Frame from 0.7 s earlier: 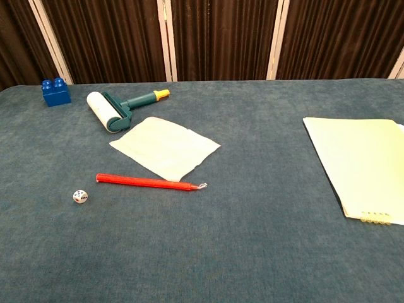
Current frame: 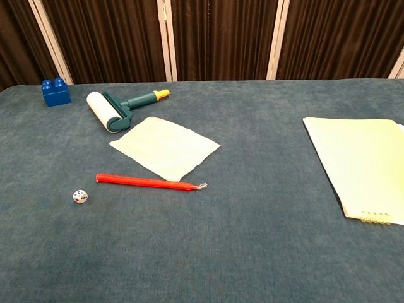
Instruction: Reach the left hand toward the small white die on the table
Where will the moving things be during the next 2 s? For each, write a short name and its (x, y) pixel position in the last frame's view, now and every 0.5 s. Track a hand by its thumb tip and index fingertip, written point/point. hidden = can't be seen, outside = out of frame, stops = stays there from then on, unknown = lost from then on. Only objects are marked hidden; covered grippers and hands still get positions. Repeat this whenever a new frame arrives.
small white die: (80, 196) (80, 196) (81, 196) (78, 199) (74, 204)
left robot hand: outside (19, 218)/(49, 179) (42, 228)/(78, 192) (32, 222)/(69, 183) (10, 211)/(50, 169)

